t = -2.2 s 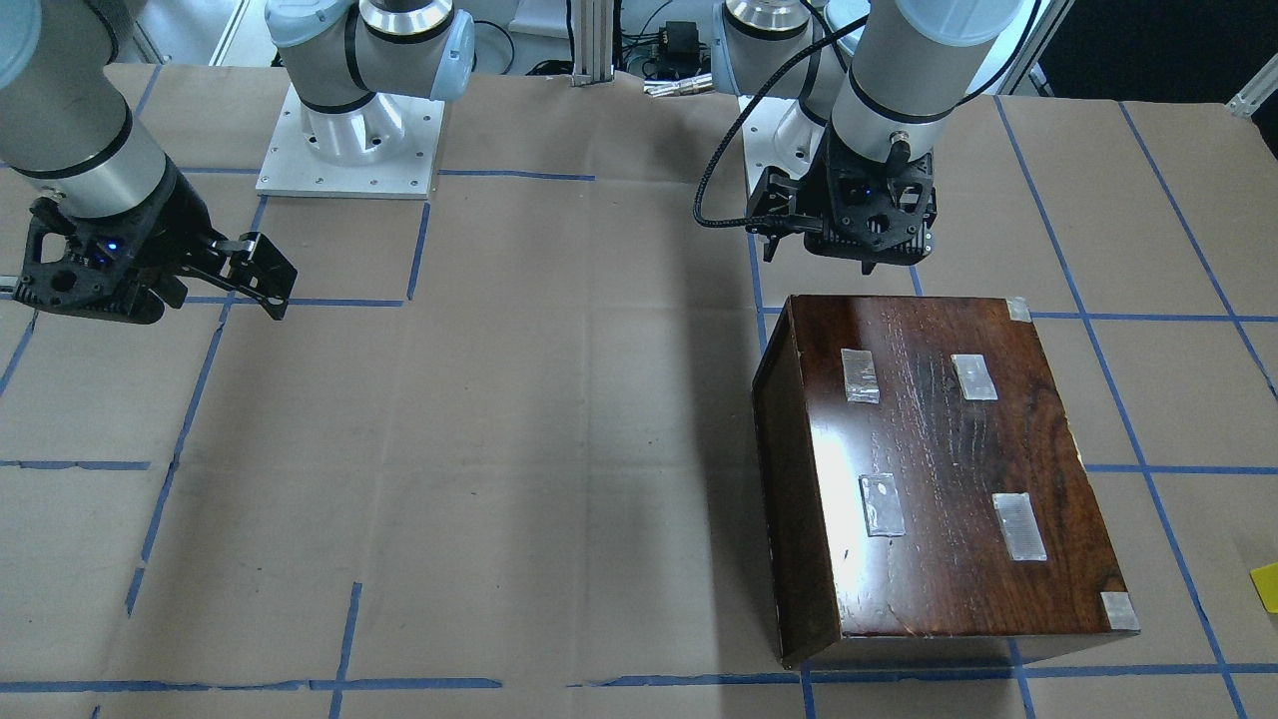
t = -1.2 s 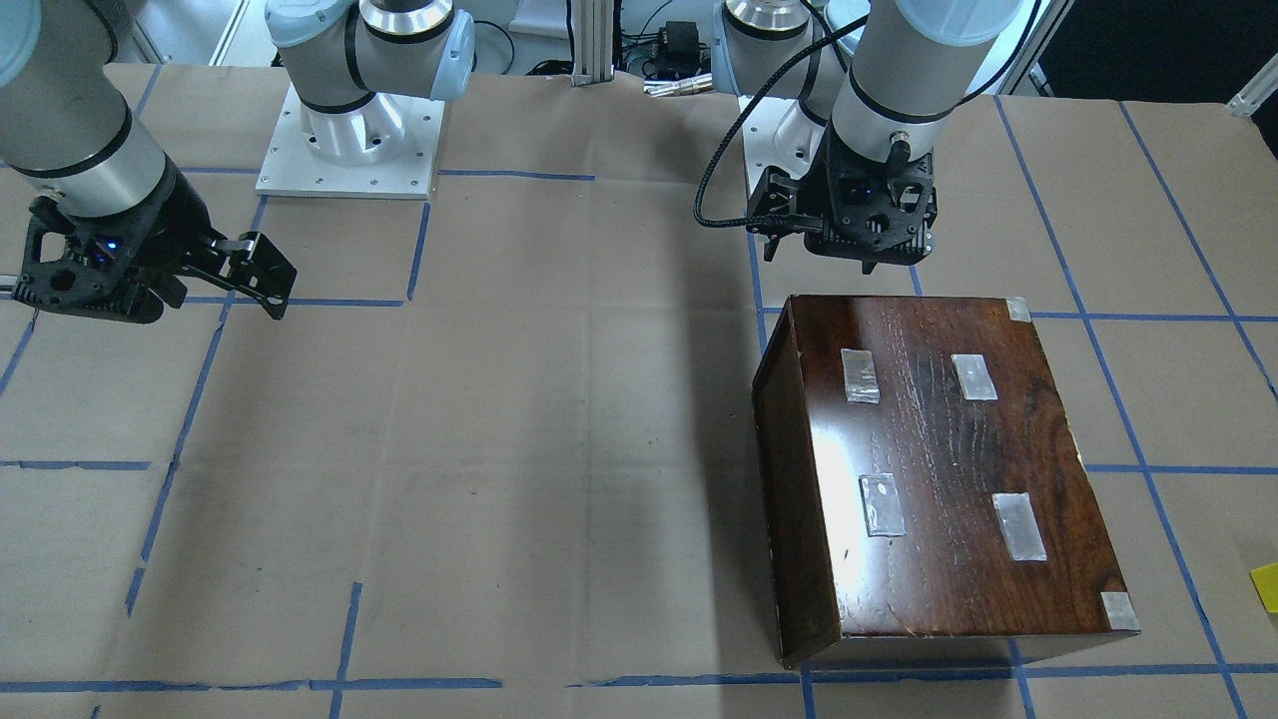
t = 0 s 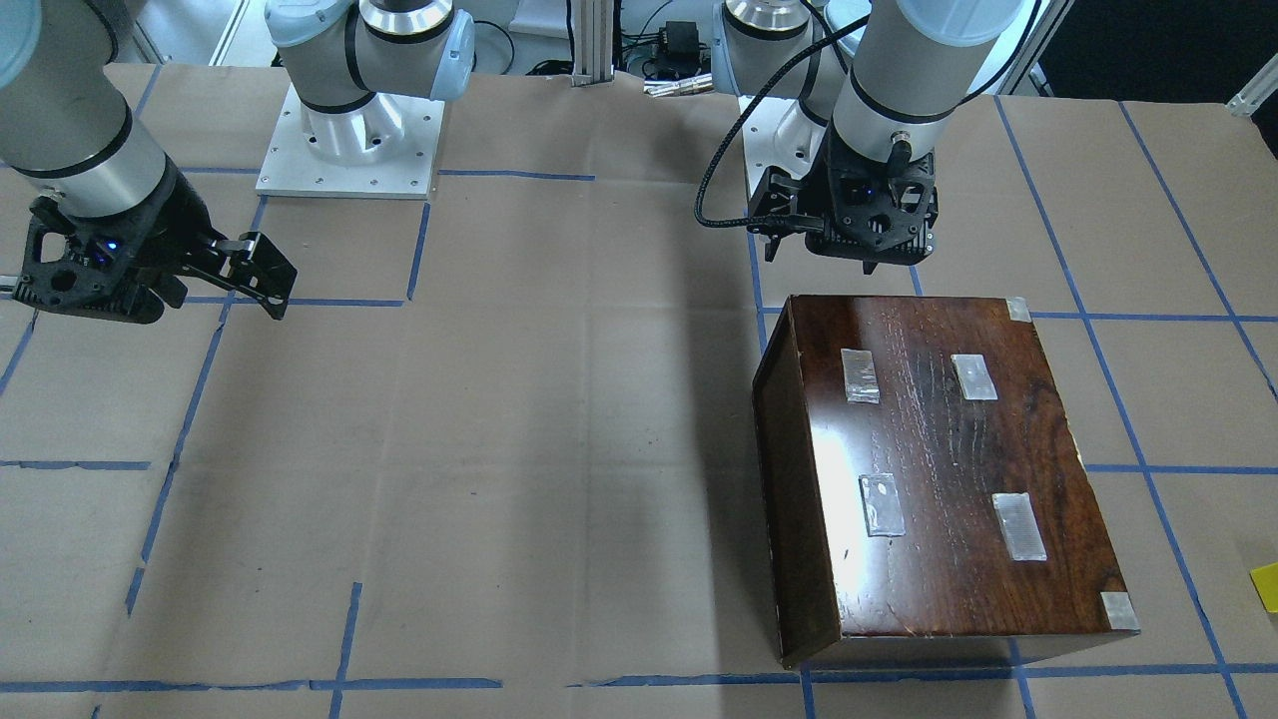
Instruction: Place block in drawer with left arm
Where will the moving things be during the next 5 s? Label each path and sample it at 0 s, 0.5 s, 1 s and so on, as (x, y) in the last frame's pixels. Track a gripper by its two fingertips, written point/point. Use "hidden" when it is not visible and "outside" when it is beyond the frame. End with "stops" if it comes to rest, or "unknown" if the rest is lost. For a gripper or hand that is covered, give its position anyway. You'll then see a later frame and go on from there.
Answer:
robot's left gripper: (861, 267)/(772, 255) (861, 266)/(773, 254) (870, 263)/(780, 251) (905, 271)/(815, 263) (1046, 302)/(956, 297) (1175, 358)/(1089, 349) (1178, 400)/(1109, 387) (1154, 437)/(1099, 424) (1153, 467)/(1100, 455) (1146, 487)/(1094, 473) (1129, 490)/(1080, 477)

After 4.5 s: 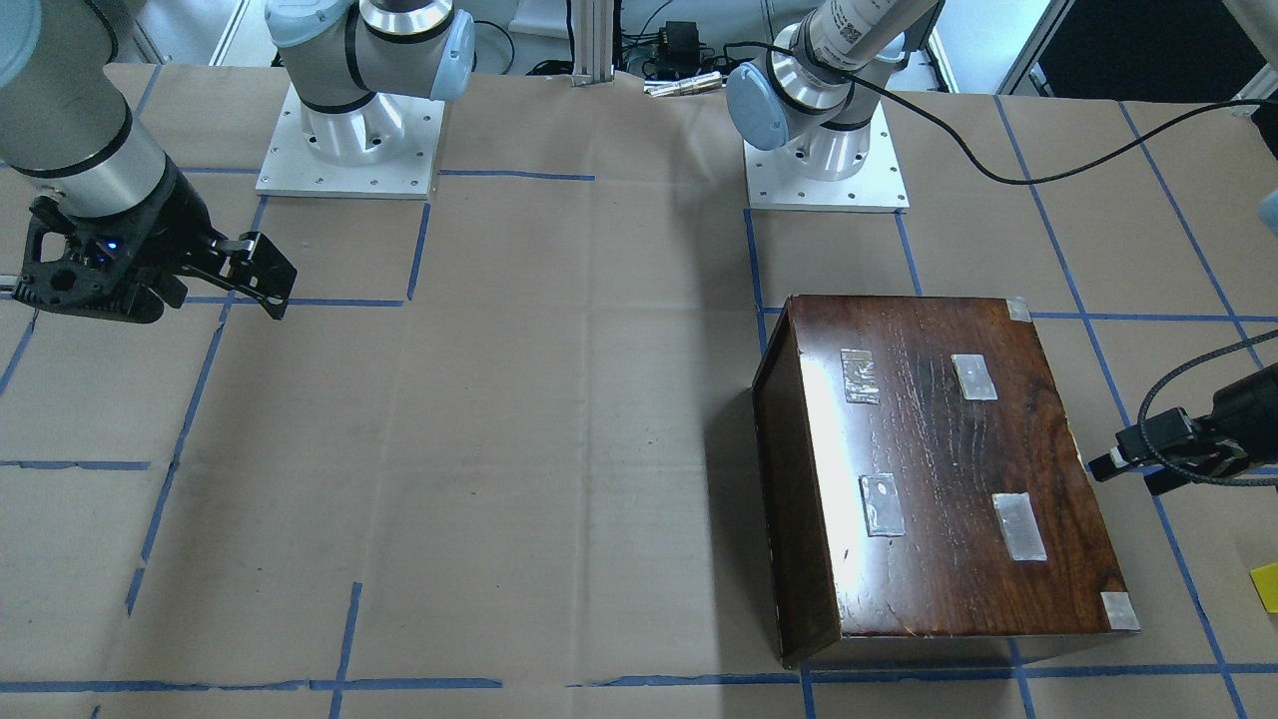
light wooden drawer: (955, 469) (955, 469) (955, 469) (957, 469) (967, 469) (985, 468) (1005, 467) (1028, 467) (1047, 467) (1062, 468) (1074, 469)
robot's left gripper: (1145, 487)/(1093, 474) (1128, 491)/(1078, 477) (1113, 491)/(1065, 478) (1111, 492)/(1064, 480) (1120, 490)/(1070, 478) (1141, 489)/(1086, 479) (1164, 490)/(1107, 482) (1195, 478)/(1137, 473) (1214, 465)/(1155, 462) (1226, 455)/(1166, 455) (1250, 454)/(1188, 454)

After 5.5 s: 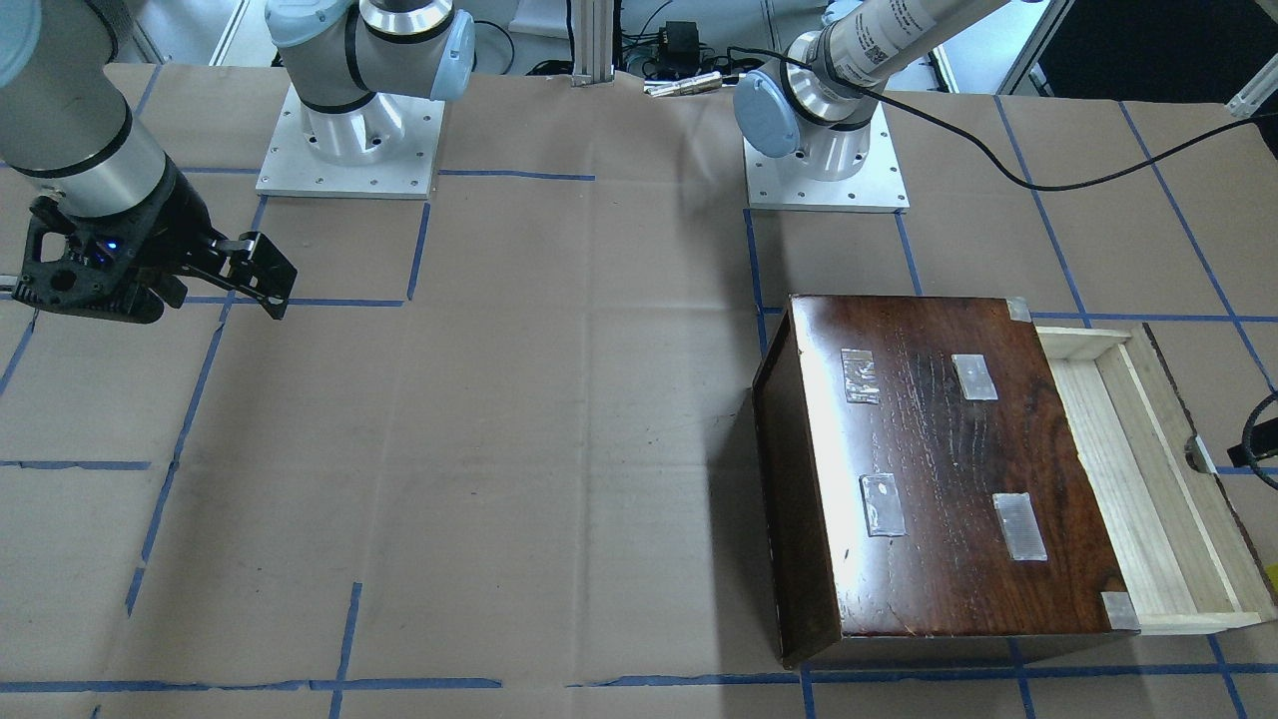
yellow block: (1276, 587) (1276, 587) (1276, 587) hidden hidden hidden hidden hidden hidden hidden (1137, 434)
robot's left gripper: outside/(1233, 460) outside/(1269, 497) outside/(1273, 553) outside/(1272, 571) outside/(1267, 585) outside/(1258, 592) outside/(1259, 592) outside outside (1224, 437)/(1179, 437) (1130, 434)/(1087, 435)

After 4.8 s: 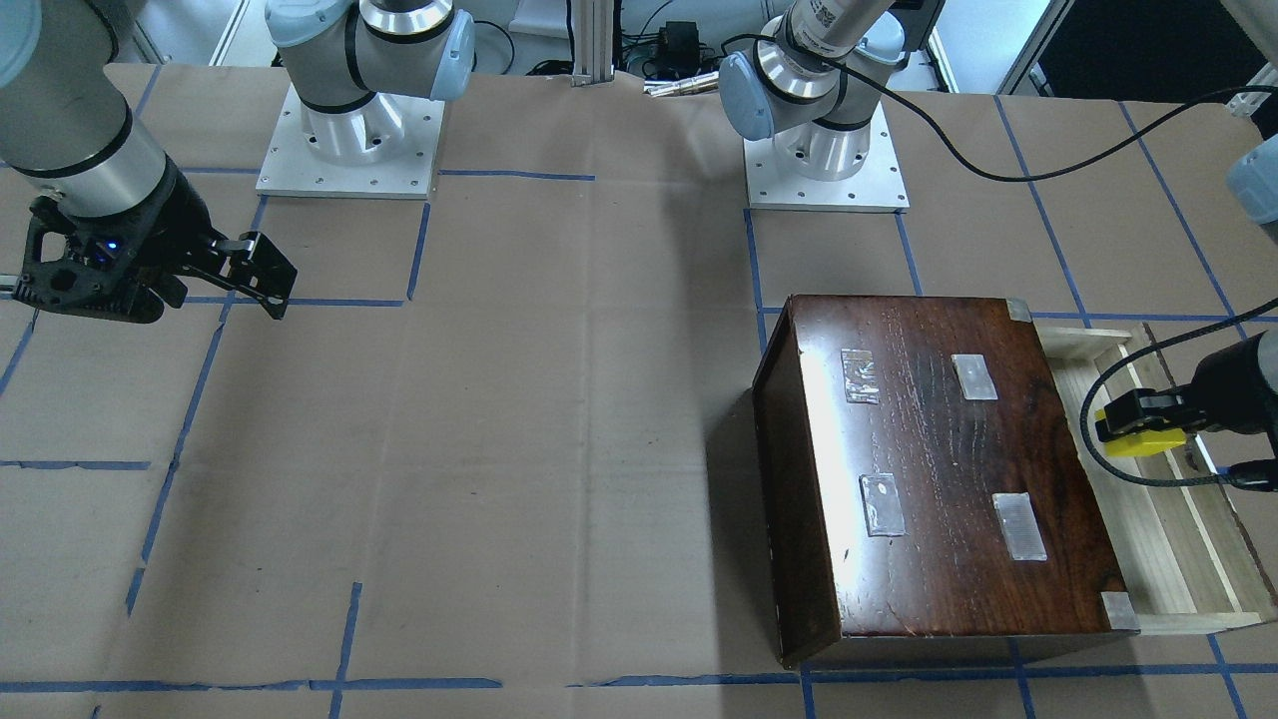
yellow block: (1140, 431) (1131, 438) (1121, 444) (1112, 446) stops
robot's left gripper: (1149, 432)/(1106, 432) (1121, 443)/(1079, 444) (1116, 449)/(1075, 450) (1127, 451)/(1070, 453) (1165, 448)/(1094, 450) (1200, 405)/(1109, 408) (998, 358)/(899, 360) (859, 317)/(767, 316) stops

